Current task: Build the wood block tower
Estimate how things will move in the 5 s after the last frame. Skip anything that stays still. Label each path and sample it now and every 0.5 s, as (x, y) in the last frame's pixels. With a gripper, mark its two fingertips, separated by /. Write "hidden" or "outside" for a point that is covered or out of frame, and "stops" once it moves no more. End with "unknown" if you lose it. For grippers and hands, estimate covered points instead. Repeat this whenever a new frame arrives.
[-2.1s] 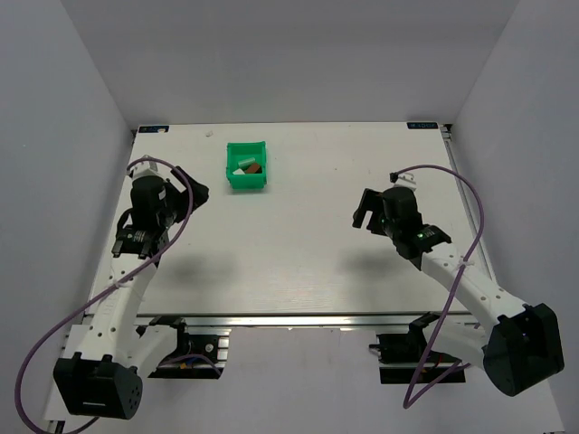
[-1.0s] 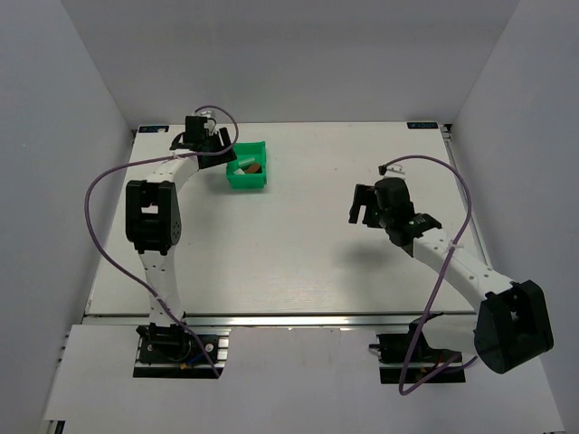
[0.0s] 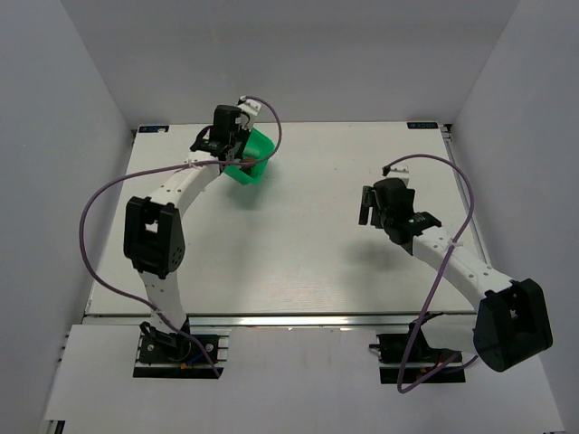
green plastic bin: (249, 156) (235, 157) (246, 167) (254, 174) (262, 184) (267, 191) (264, 189) (254, 180) (238, 151) (244, 158) (197, 192)
brown arch block: (249, 163) hidden hidden hidden hidden hidden hidden hidden (301, 199) stops
robot's left gripper: (233, 144)/(235, 145) (232, 153)/(234, 155) (248, 161)/(250, 163) (259, 170)/(259, 172) (268, 176)/(268, 178) (274, 183)/(274, 185) (273, 185)/(273, 187) (261, 171)/(261, 173) (242, 140)/(244, 142) (220, 159)/(223, 159) (170, 194)/(173, 193)
robot's right gripper: (366, 213)/(394, 215) (373, 216)/(401, 217) (377, 220)/(404, 222) (381, 226)/(409, 228) (382, 228)/(410, 230) (382, 228)/(410, 230) (382, 229)/(410, 231) (382, 229)/(411, 231) (382, 229)/(411, 231) (376, 230)/(405, 232) (360, 222)/(387, 221)

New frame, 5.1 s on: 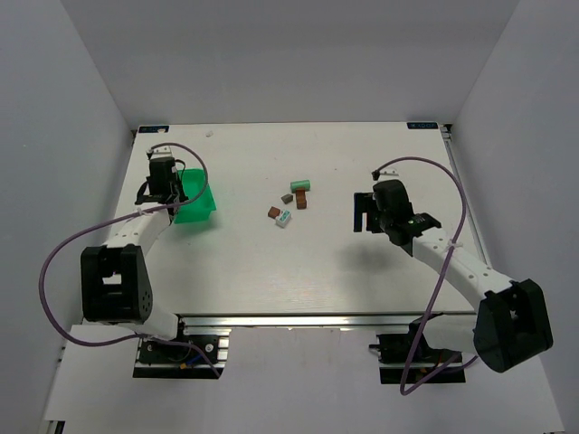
white and teal block: (283, 218) (283, 218) (283, 218) (283, 218) hidden hidden (283, 227) stops
robot's left gripper: (169, 194)/(173, 194) (166, 181)/(171, 181) (157, 179)/(183, 172) (188, 192)/(209, 182) (192, 196)/(213, 186) (201, 198)/(220, 190) (232, 205)/(244, 201) (273, 216)/(278, 217) (279, 221)/(282, 222) stops
robot's right gripper: (357, 220)/(384, 219) (344, 219)/(370, 213) (317, 229)/(338, 213) (291, 232)/(306, 214) (277, 225)/(291, 207) (279, 224)/(286, 214) (280, 231)/(285, 218) (279, 246)/(279, 230) (281, 242)/(281, 226) (280, 239)/(281, 223) (281, 236)/(283, 220)

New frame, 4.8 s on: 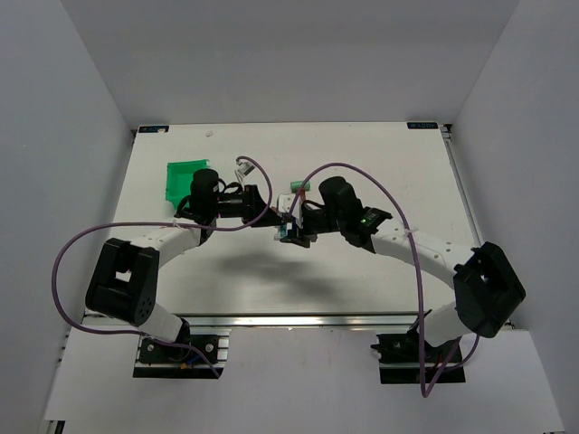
white and teal block: (281, 231) (282, 227) (282, 227) (284, 222) (284, 221) (285, 220) (290, 217) (299, 210) hidden hidden hidden
robot's left gripper: (282, 220)/(285, 222) (282, 222)/(286, 224) (282, 222)/(285, 223) (285, 215)/(286, 219) (286, 211)/(285, 216) (284, 214)/(284, 220) (283, 213)/(282, 222) (281, 206)/(285, 219) (238, 198)/(261, 200) (229, 207)/(255, 207) (228, 209)/(253, 209)
robot's right gripper: (280, 238)/(281, 222) (281, 235)/(282, 218) (281, 235)/(282, 218) (284, 242)/(290, 213) (289, 230)/(306, 210) (279, 224)/(288, 214) (281, 225)/(286, 217) (298, 215)/(304, 208) (316, 215)/(320, 206) (327, 233)/(329, 223) (331, 231)/(332, 222)

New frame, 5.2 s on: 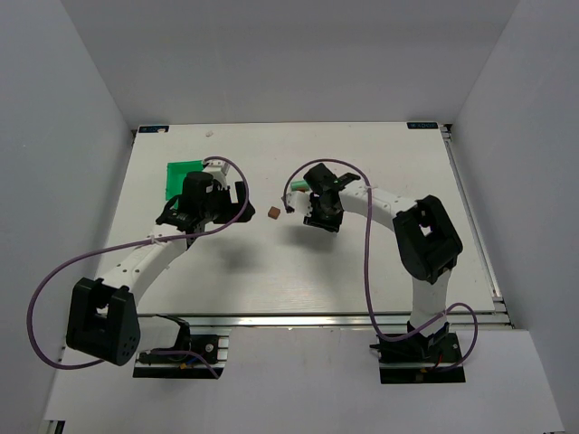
green cylinder block: (300, 185) hidden hidden hidden (300, 184) (301, 188) (302, 192) (303, 197) hidden hidden hidden
brown arch block: (301, 199) hidden hidden hidden (289, 192) (285, 205) (280, 215) (277, 217) (268, 207) (256, 188) (243, 205)
robot's left gripper: (228, 210)/(254, 210) (228, 210)/(254, 210) (228, 210)/(254, 210) (229, 211)/(254, 211) (242, 207)/(265, 211) (261, 206)/(273, 224) (270, 208)/(273, 228) (270, 206)/(275, 221) (273, 211)/(275, 217) (248, 187)/(255, 184) (239, 208)/(245, 200)
robot's right gripper: (330, 230)/(332, 221) (319, 228)/(328, 205) (295, 205)/(317, 194) (298, 204)/(306, 202) (295, 204)/(302, 200) (290, 222)/(292, 215) (285, 229)/(284, 222) (281, 230)/(280, 223) (278, 230)/(278, 222) (273, 228)/(284, 207) (252, 233)/(264, 207)

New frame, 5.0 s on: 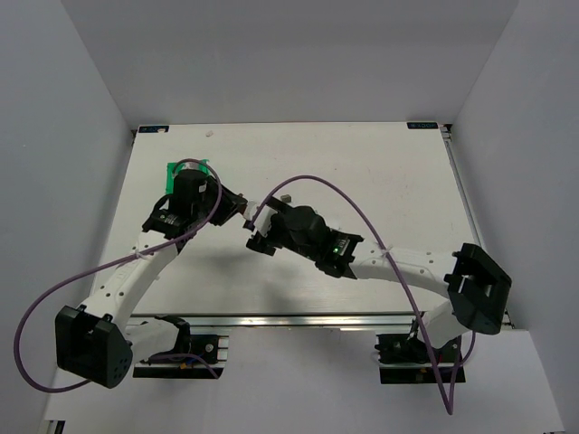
green cylinder block: hidden (310, 225) (312, 233) hidden hidden (317, 261) (319, 270) (321, 278) (321, 284) stops
brown arch block: (242, 205) (244, 209) (246, 207) (252, 218) (263, 237) (271, 255) (275, 252) (278, 247) stops
robot's left gripper: (239, 208)/(245, 200) (234, 208)/(240, 200) (237, 206)/(243, 198) (242, 213)/(251, 202) (224, 206)/(245, 189) (220, 213)/(244, 200) (225, 210)/(249, 200) (227, 211)/(250, 200) (228, 212)/(251, 201) (231, 209)/(254, 200) (230, 214)/(254, 206)
robot's right gripper: (252, 233)/(264, 207) (241, 227)/(253, 204) (245, 213)/(253, 202) (252, 222)/(261, 210) (270, 247)/(276, 235) (276, 264)/(279, 254) (281, 256)/(283, 246) (284, 253)/(286, 244) (285, 255)/(291, 235) (310, 272)/(322, 251) (295, 255)/(310, 235)

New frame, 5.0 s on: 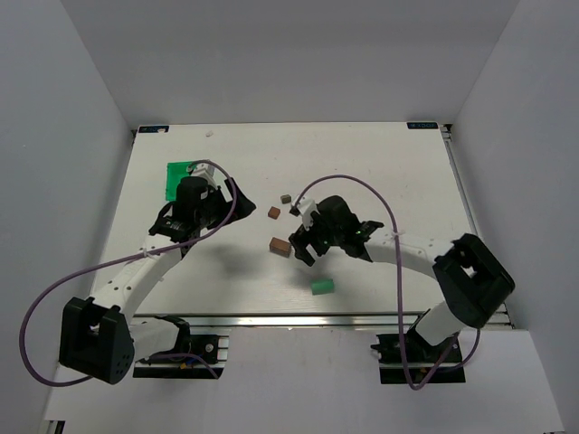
white and teal block: hidden hidden hidden hidden hidden (319, 228) (287, 232) (277, 237) stops
robot's right gripper: (295, 255)/(310, 235) (287, 253)/(302, 232) (289, 252)/(303, 231) (321, 237)/(335, 215) (330, 229)/(335, 219) (327, 227)/(330, 220) (286, 238)/(288, 229) (278, 242)/(279, 233) stops

